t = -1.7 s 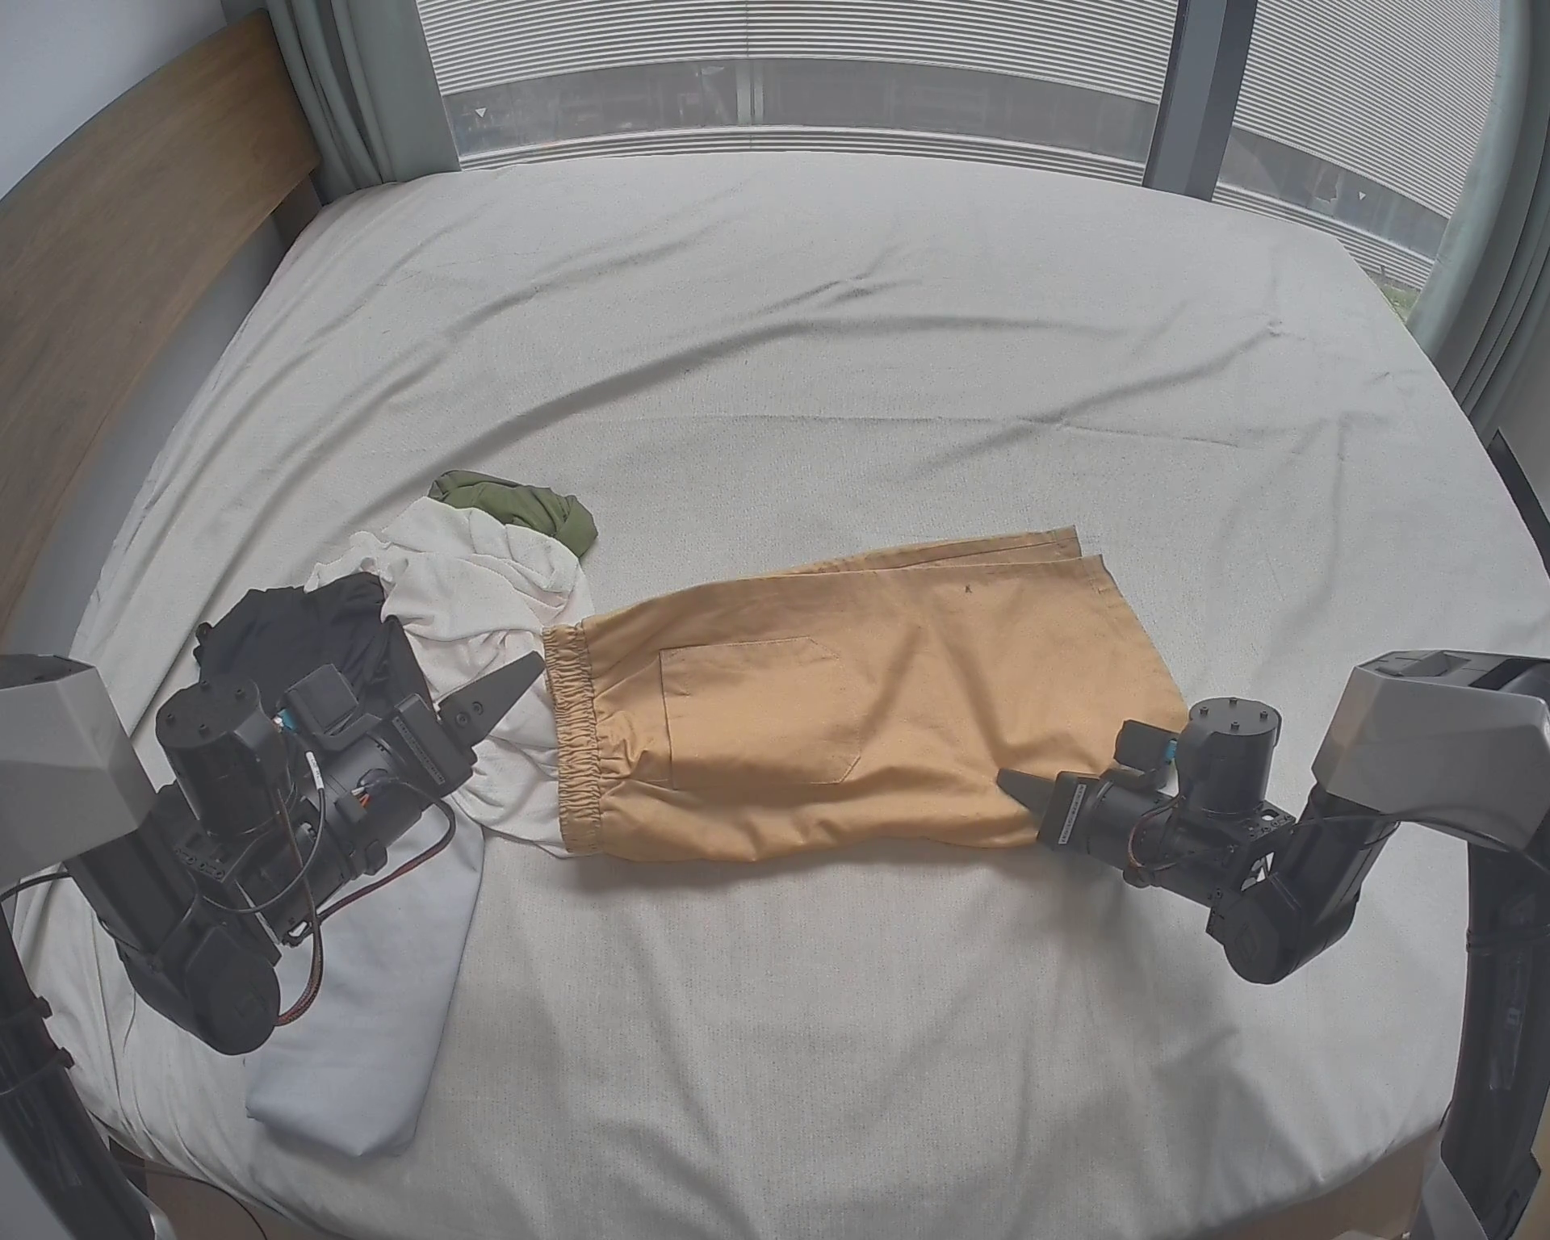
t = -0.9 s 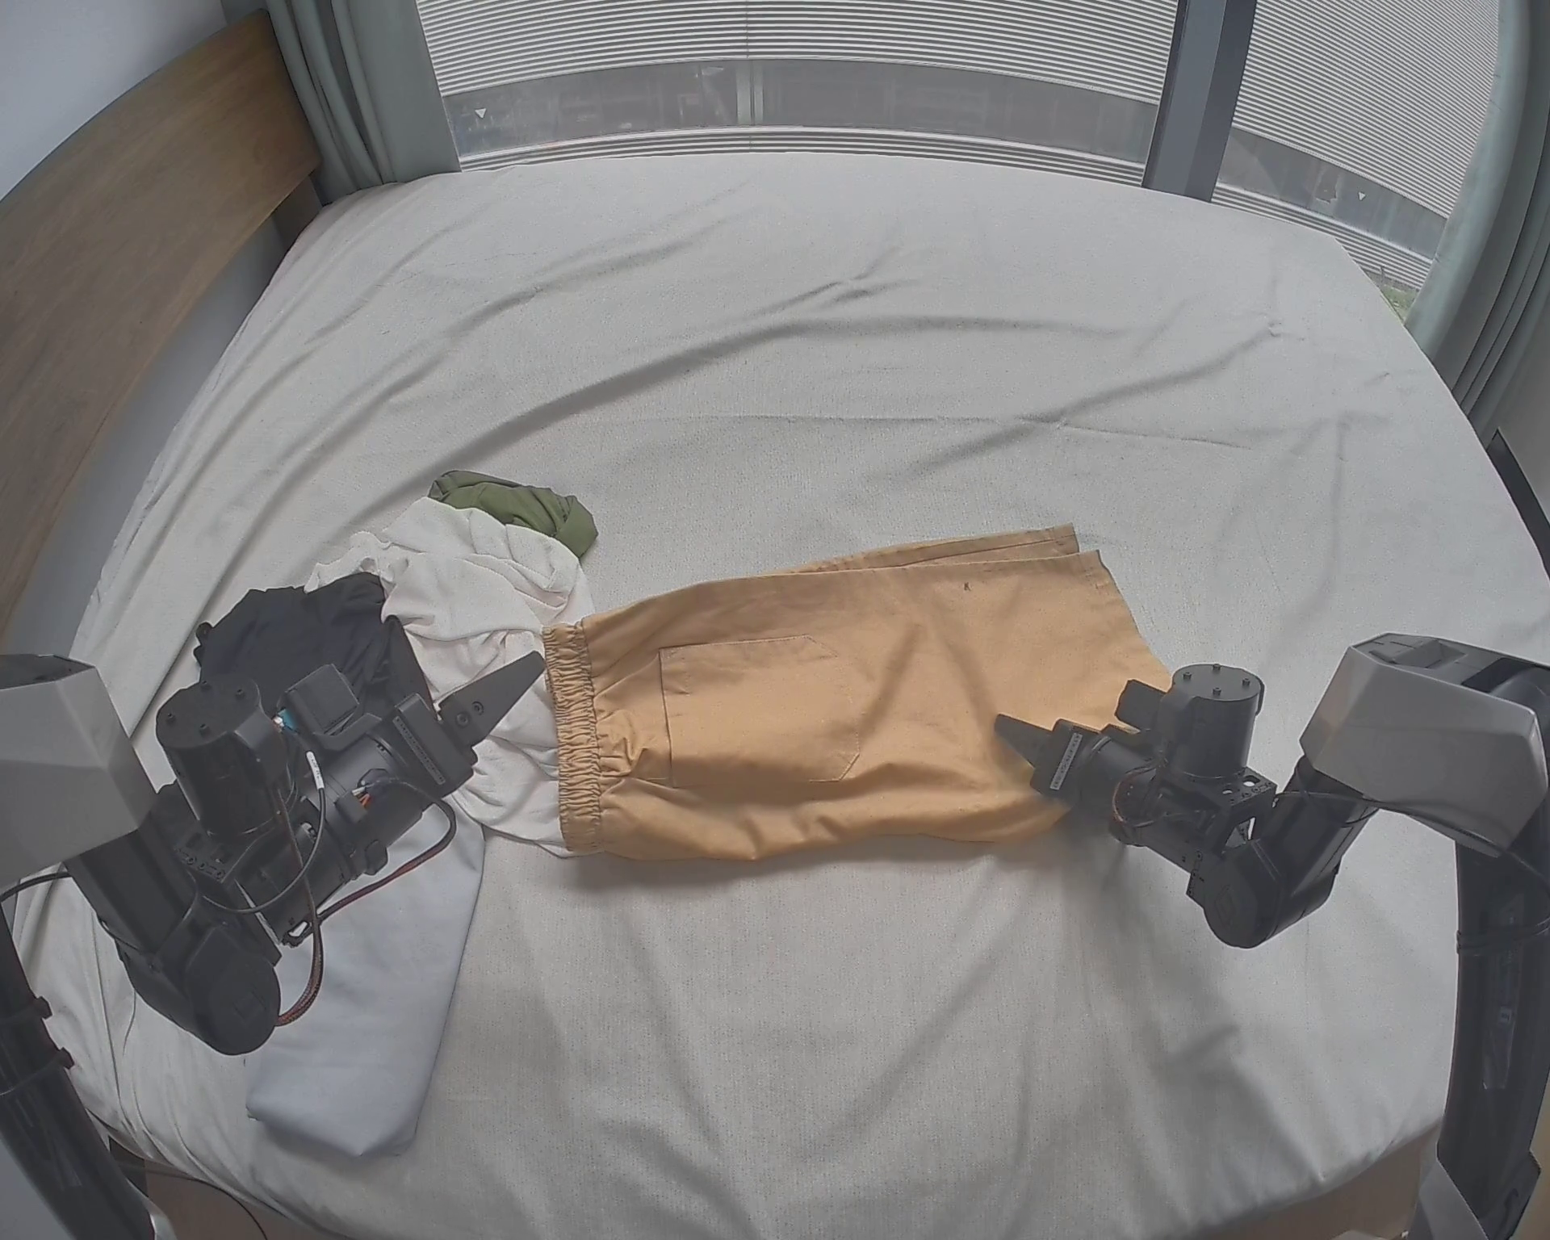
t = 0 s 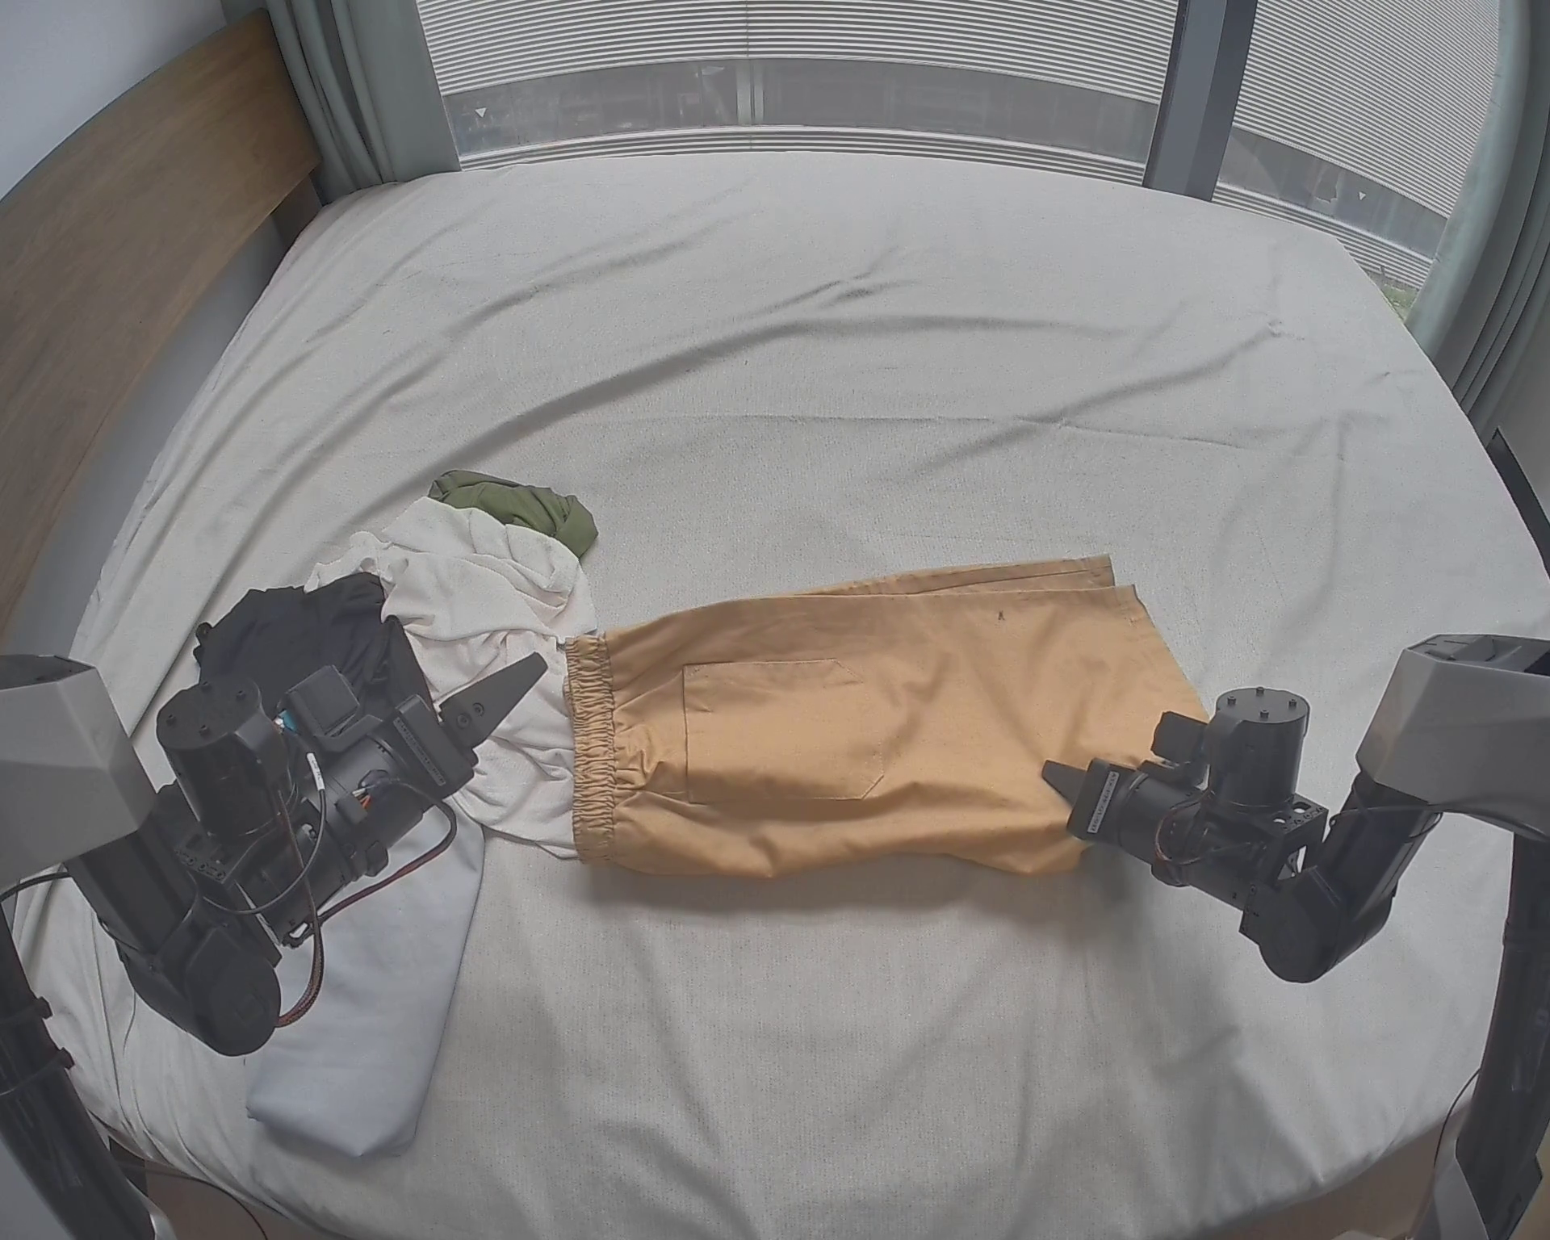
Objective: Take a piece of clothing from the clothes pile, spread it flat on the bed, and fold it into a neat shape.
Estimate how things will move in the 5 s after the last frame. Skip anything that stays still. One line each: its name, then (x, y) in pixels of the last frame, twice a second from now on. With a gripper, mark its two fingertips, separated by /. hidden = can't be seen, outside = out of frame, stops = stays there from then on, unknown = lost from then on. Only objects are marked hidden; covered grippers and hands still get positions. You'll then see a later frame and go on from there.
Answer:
tan shorts: (896, 724) (926, 781) (956, 848) (971, 887) (976, 896) stops
robot's left gripper: (473, 710)/(537, 664) (475, 715)/(541, 668) (477, 718)/(542, 672) (480, 722)/(544, 677) (480, 720)/(544, 675) (478, 714)/(542, 669) (479, 712)/(543, 667) (510, 758)/(579, 718) (571, 862)/(648, 834) (598, 915)/(682, 895) (616, 944)/(702, 929)
robot's right gripper: (1053, 767)/(1063, 769) (1085, 852)/(1095, 853) (1110, 945)/(1120, 945) (1125, 984)/(1136, 983) (1122, 987)/(1145, 986) (1177, 912)/(1257, 924) (1257, 766)/(1322, 793) (1221, 652)/(1280, 681) stops

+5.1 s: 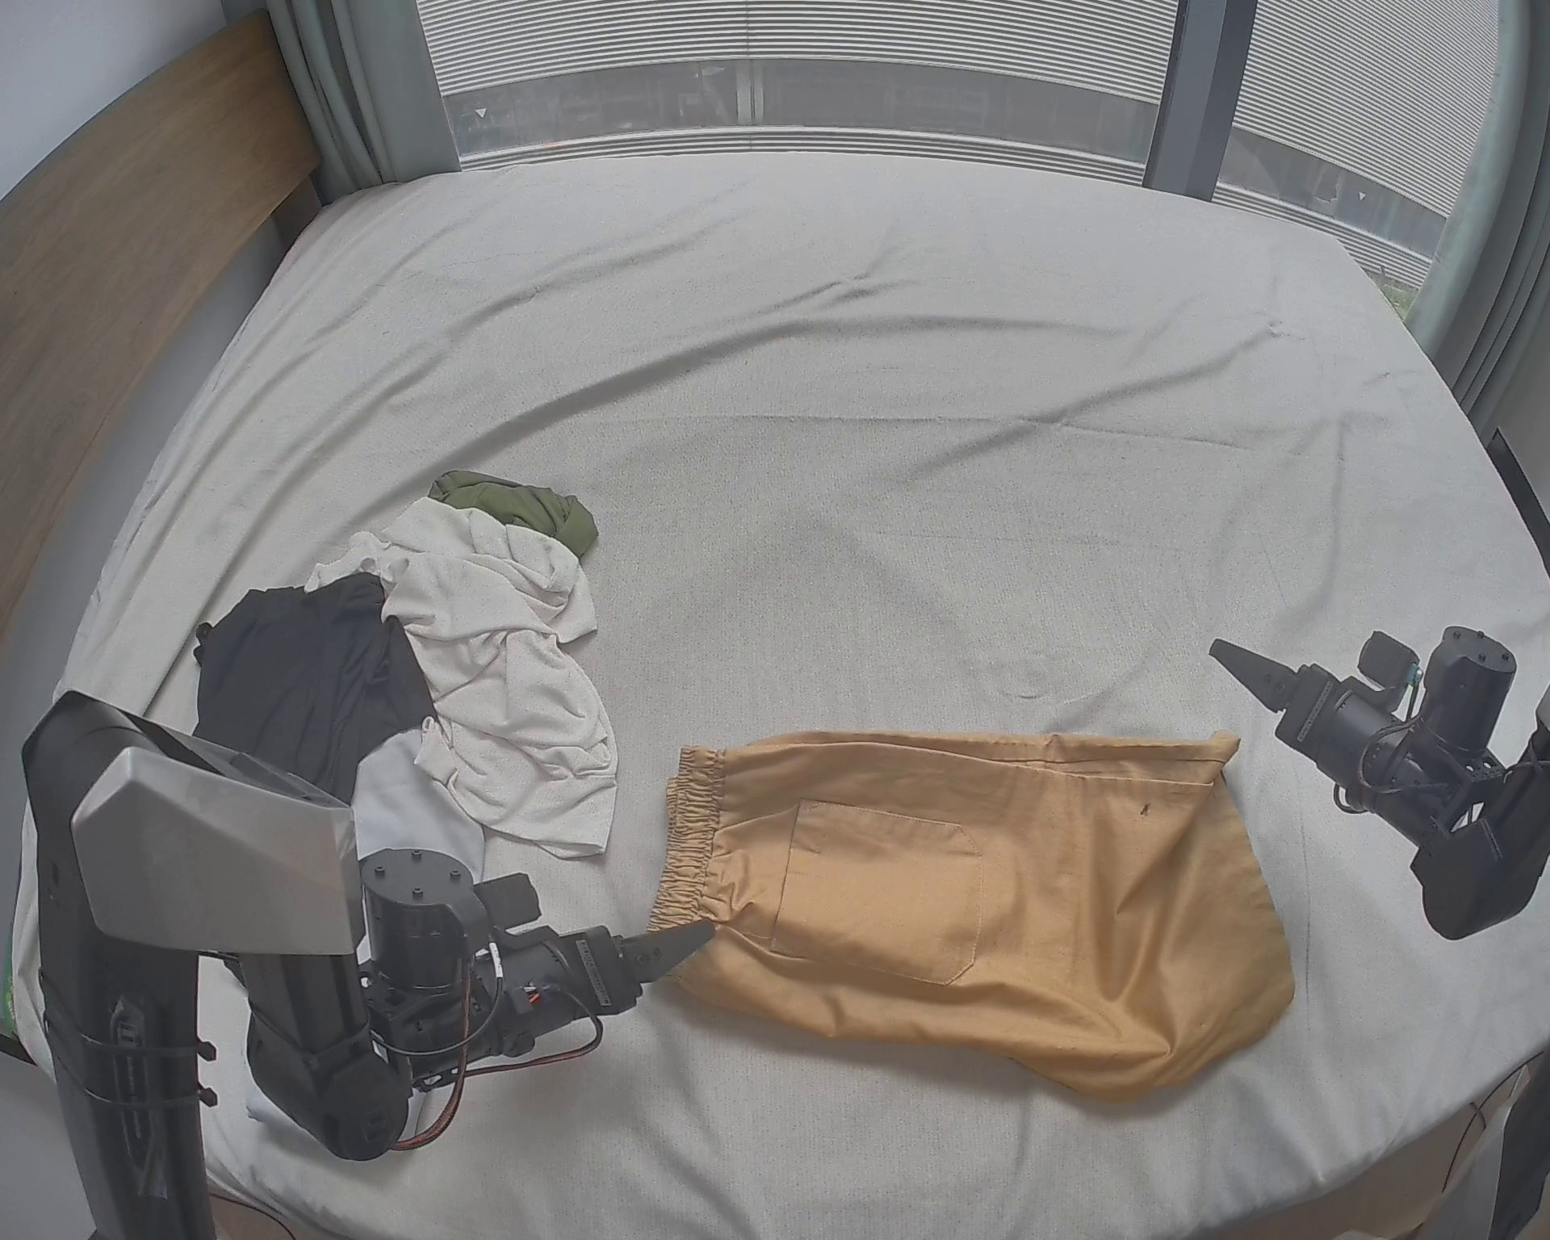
tan shorts: (978, 901) (978, 901) (978, 901) (967, 905) (939, 915) (920, 919) (870, 924) (842, 923) (884, 919) (927, 918) (956, 919)
robot's left gripper: (628, 939)/(712, 922) (672, 889)/(754, 863) (691, 875)/(758, 849) (682, 874)/(693, 869) (623, 902)/(634, 897) (612, 912)/(624, 907) (550, 888)/(560, 881) (516, 871)/(526, 864) (621, 835)/(633, 829) (728, 813)/(741, 808) (825, 821)/(839, 818)
robot's right gripper: (1219, 641)/(1271, 675) (1225, 635)/(1276, 669) (1225, 631)/(1276, 666) (1223, 634)/(1274, 669) (1215, 656)/(1266, 689) (1203, 679)/(1255, 711) (1197, 686)/(1250, 717) (1191, 689)/(1243, 720) (1191, 687)/(1244, 718) (1192, 684)/(1245, 715) (1203, 660)/(1254, 691)

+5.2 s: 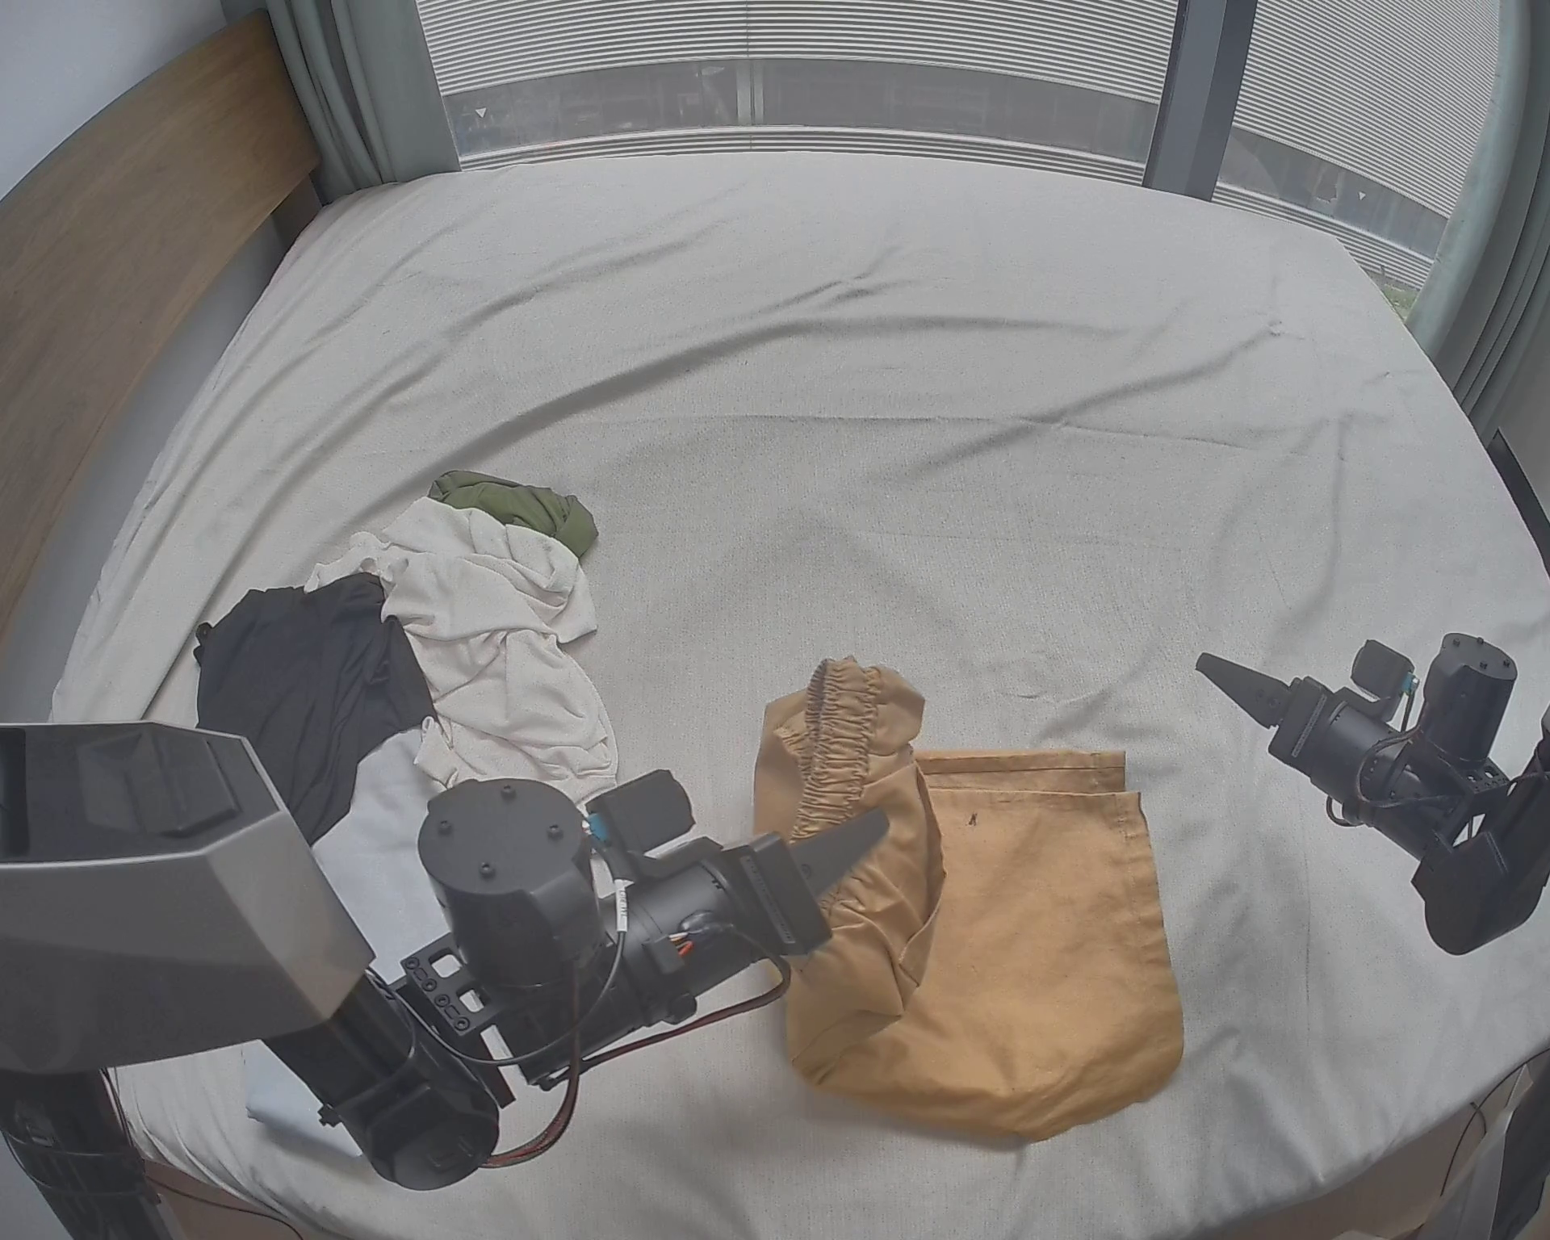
tan shorts: (966, 920) (982, 926) (989, 929) stops
robot's left gripper: (876, 824)/(891, 820) (947, 860)/(962, 857) (997, 882)/(1012, 879) (985, 889)/(1072, 877) (943, 877)/(1057, 856) (769, 861)/(877, 851) (686, 881)/(789, 873) (685, 893)/(789, 886) (689, 902)/(793, 897) stops
robot's right gripper: (1206, 653)/(1257, 685) (1216, 635)/(1266, 669) (1215, 631)/(1265, 665) (1215, 631)/(1265, 665) (1212, 646)/(1262, 679) (1180, 751)/(1238, 768) (1167, 890)/(1233, 886) (1137, 945)/(1203, 938) (1107, 957)/(1168, 948) (1056, 965)/(1114, 961) (1037, 961)/(1089, 959)

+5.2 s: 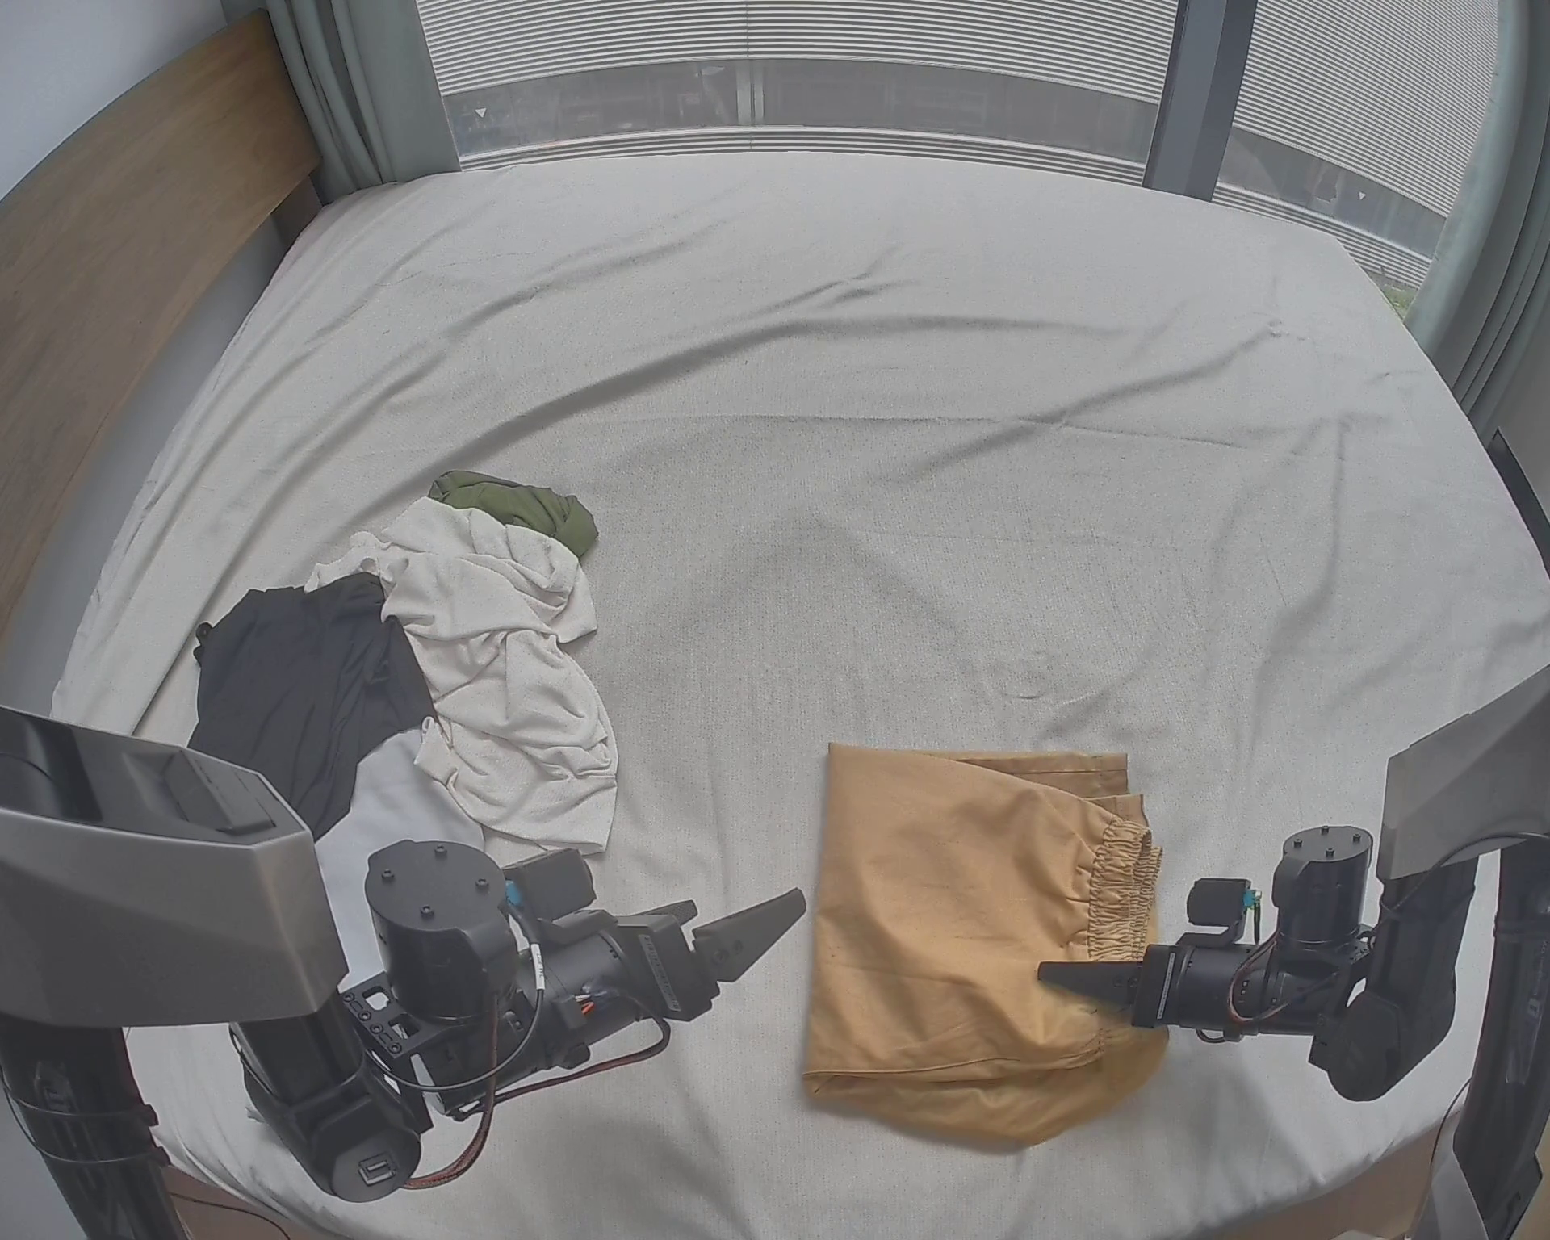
tan shorts: (983, 940) (978, 928) (974, 872) (967, 771) (949, 656) (928, 544) (895, 493) (872, 505) (880, 552) (885, 570) (886, 572)
robot's right gripper: (1047, 966)/(1068, 964) (1051, 928)/(1059, 927) (1036, 816)/(1041, 815) (1034, 711)/(1038, 712) (1006, 554)/(1011, 561) (982, 414)/(988, 426) (935, 386)/(942, 397) (893, 410)/(901, 419) (935, 508)/(944, 516) (926, 551)/(977, 582) (1001, 594)/(1059, 622)

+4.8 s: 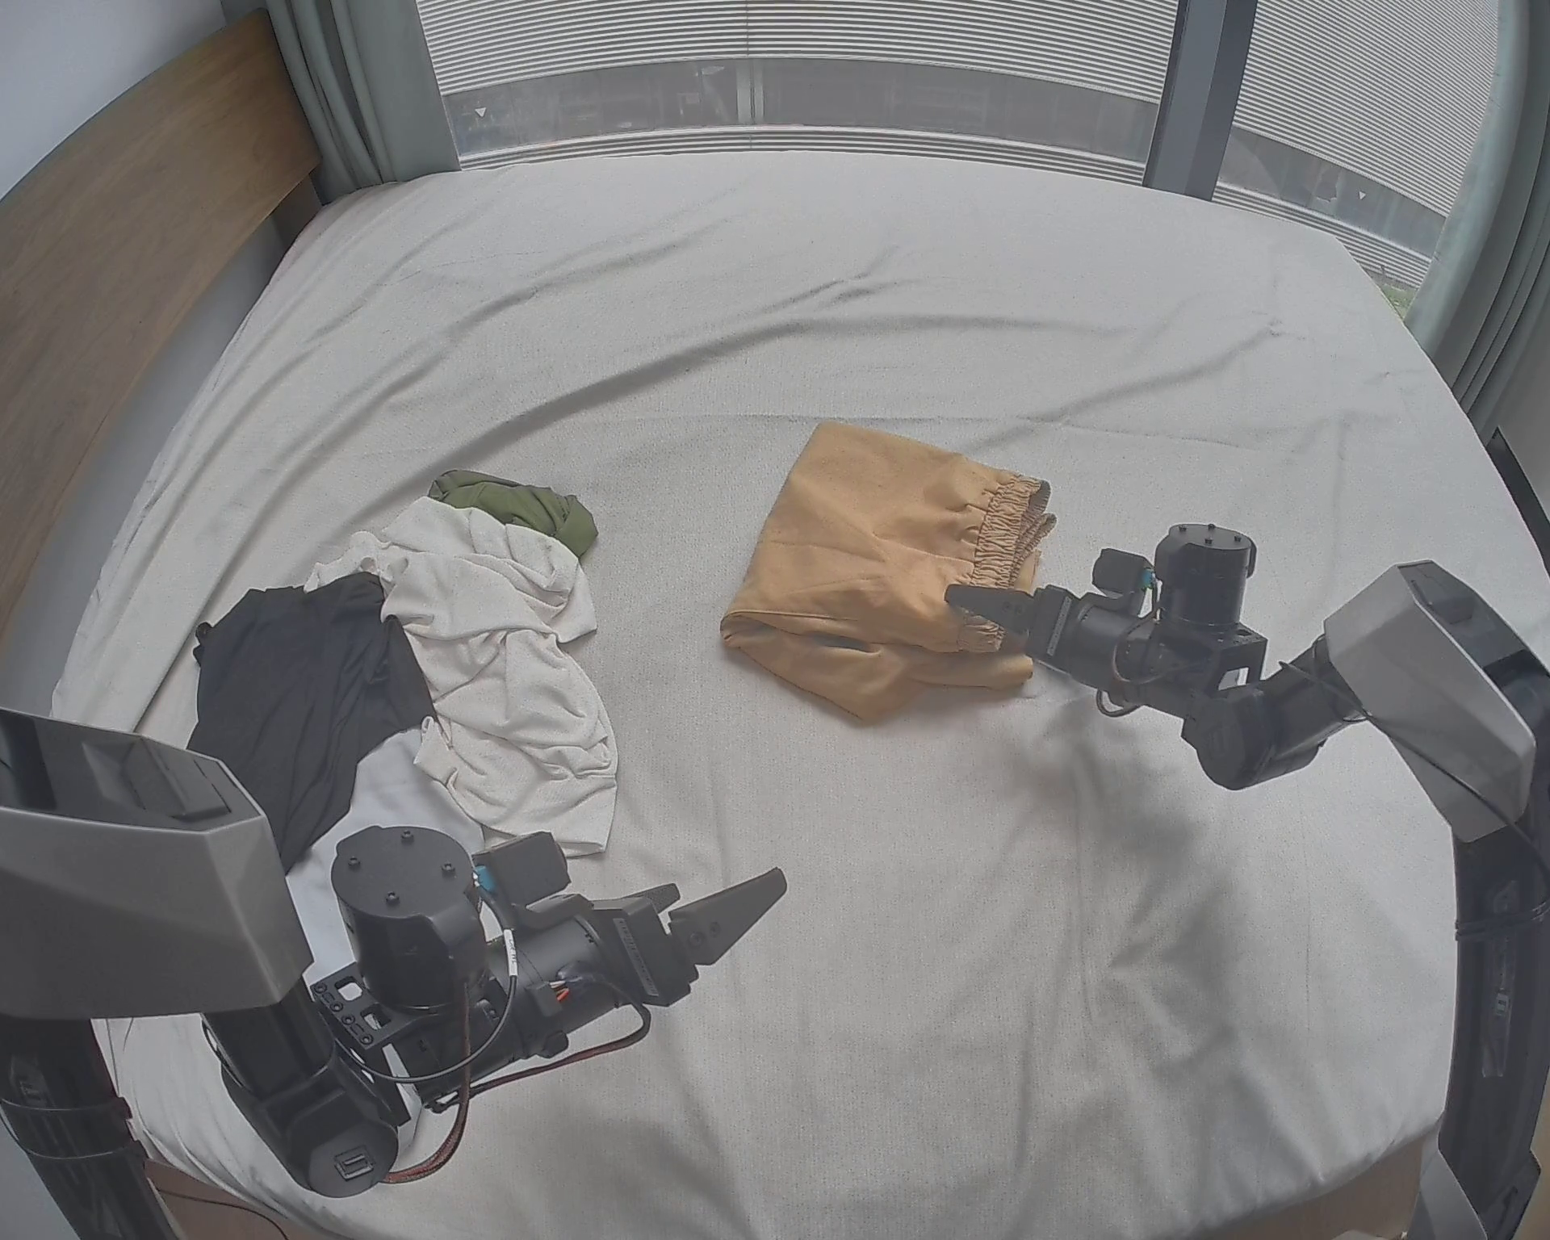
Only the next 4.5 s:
robot's left gripper: (674, 887)/(777, 878) (675, 886)/(777, 876) (665, 881)/(765, 869) (661, 883)/(761, 870) (646, 812)/(745, 796) (505, 745)/(604, 761) (249, 831)/(322, 891) (104, 962)/(180, 1052) (94, 1041)/(200, 1113) (67, 1036)/(177, 1099)
robot's right gripper: (960, 593)/(1017, 622) (1010, 512)/(1065, 545) (922, 482)/(979, 516) (926, 562)/(985, 593) (980, 540)/(1041, 574) (1204, 545)/(1245, 574) (1548, 729)/(1512, 698) (1488, 1045)/(1524, 950) (1469, 1025)/(1547, 972) (1436, 1069)/(1520, 985)

